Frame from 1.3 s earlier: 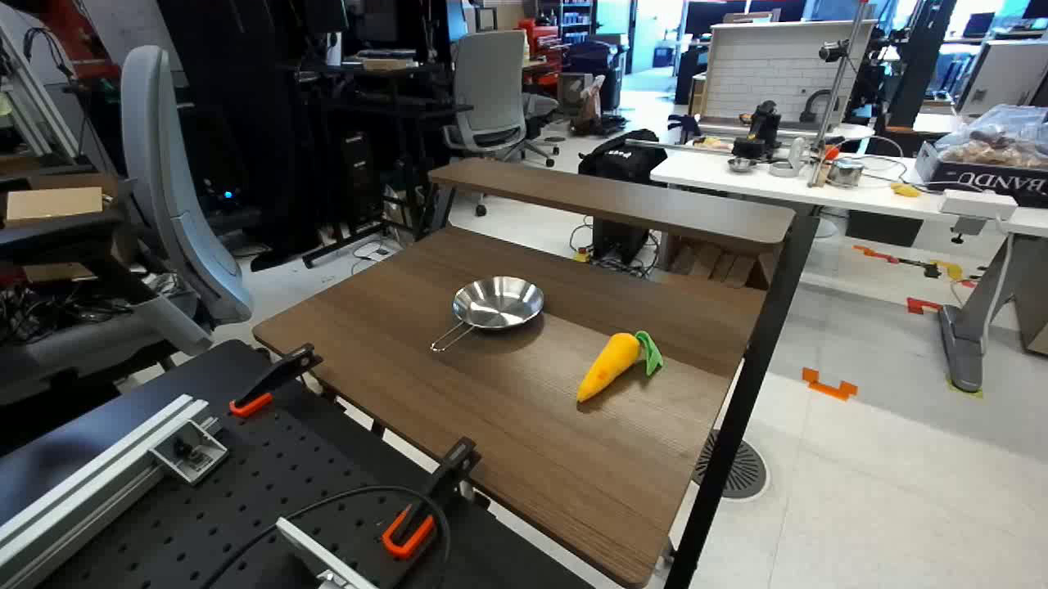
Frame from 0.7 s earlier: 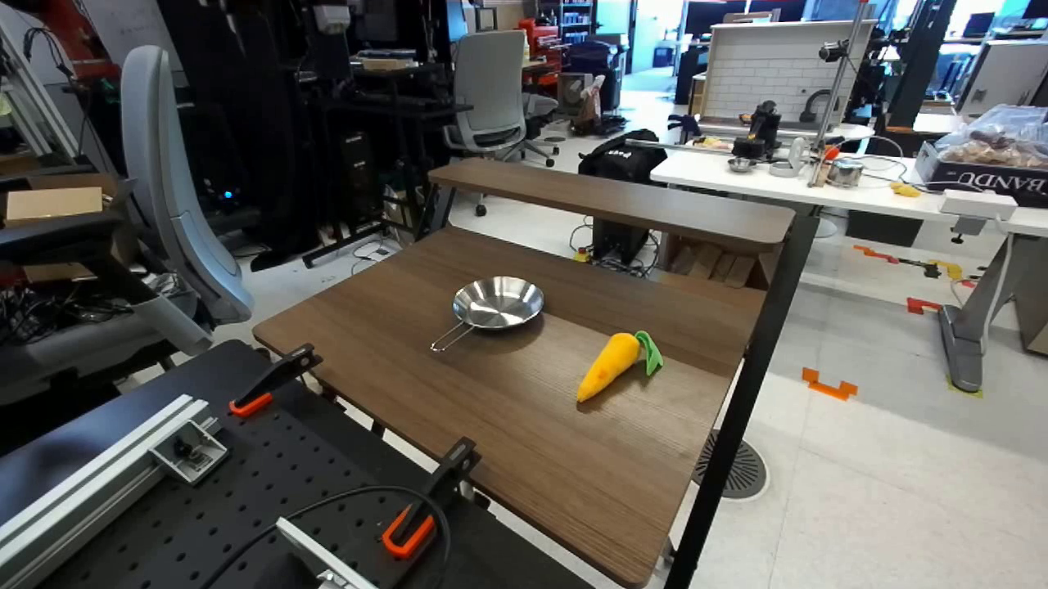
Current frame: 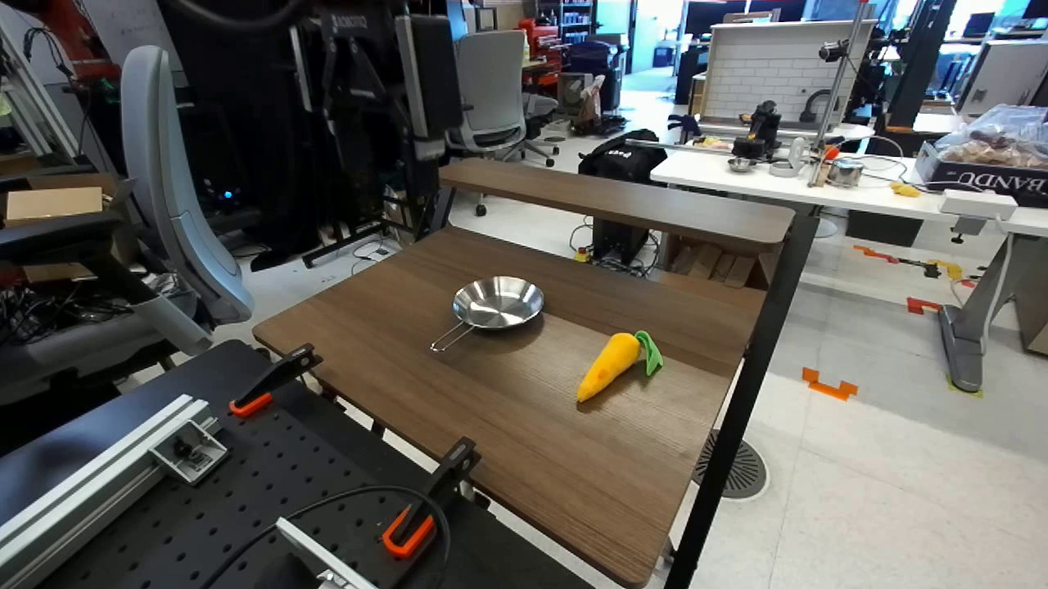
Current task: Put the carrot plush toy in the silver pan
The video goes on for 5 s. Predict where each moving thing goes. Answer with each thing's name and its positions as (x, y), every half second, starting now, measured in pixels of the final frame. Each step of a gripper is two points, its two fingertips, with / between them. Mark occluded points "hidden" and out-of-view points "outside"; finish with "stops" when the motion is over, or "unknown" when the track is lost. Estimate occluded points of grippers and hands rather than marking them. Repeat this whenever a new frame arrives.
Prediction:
orange carrot plush toy: (619, 363) (619, 363) (619, 363) (619, 363) (619, 363) (619, 363) (620, 363) (621, 360) (622, 336) (597, 282) (552, 251)
gripper: (425, 191)/(360, 169) (508, 261)/(442, 231) (568, 288)/(503, 259) (633, 314)/(562, 286) (652, 335)/(585, 308) (644, 358)/(582, 333) (640, 373)/(591, 355) (624, 370)/(609, 366) (625, 346)/(617, 344) (603, 289)/(595, 287) (554, 251)/(547, 251)

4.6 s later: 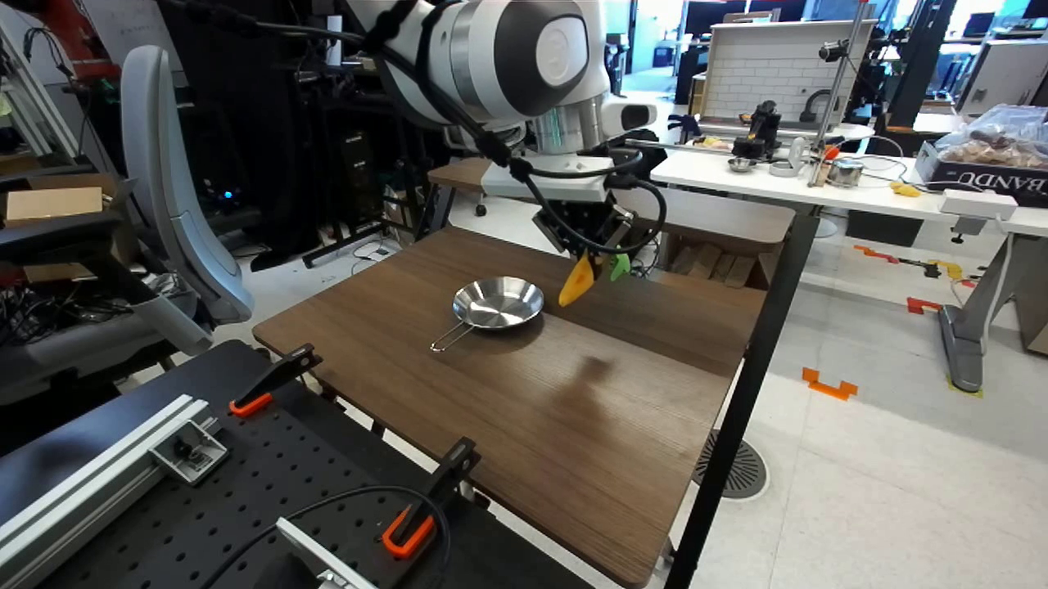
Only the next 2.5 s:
orange carrot plush toy: (591, 272) (542, 246) (515, 248) (495, 253) (501, 275) (506, 293)
gripper: (595, 278)/(587, 277) (545, 249)/(538, 248) (514, 251)/(508, 250) (499, 258)/(490, 257) (506, 262)/(469, 258) (514, 249)/(462, 245)

